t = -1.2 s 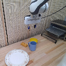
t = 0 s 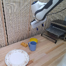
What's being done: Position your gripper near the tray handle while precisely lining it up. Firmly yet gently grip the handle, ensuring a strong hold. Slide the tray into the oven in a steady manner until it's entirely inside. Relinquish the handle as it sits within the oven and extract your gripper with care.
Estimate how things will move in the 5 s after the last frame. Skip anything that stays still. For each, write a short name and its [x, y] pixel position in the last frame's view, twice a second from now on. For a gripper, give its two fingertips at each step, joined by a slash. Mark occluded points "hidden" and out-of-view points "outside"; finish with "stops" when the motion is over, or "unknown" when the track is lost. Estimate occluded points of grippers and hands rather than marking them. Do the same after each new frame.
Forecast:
gray ribbed oven tray: [56, 31] [56, 31] [56, 31] [56, 31] [56, 31] [56, 31] [56, 31] [57, 31] [57, 31] [58, 30] [59, 30]
gripper: [42, 26]/[38, 29] [47, 26]/[42, 30] [50, 27]/[46, 32] [52, 29]/[48, 33] [54, 29]/[51, 33] [54, 30]/[51, 35] [54, 31]/[51, 35] [55, 31]/[52, 35] [55, 32]/[53, 34] [55, 32]/[54, 33] [56, 30]/[55, 32]

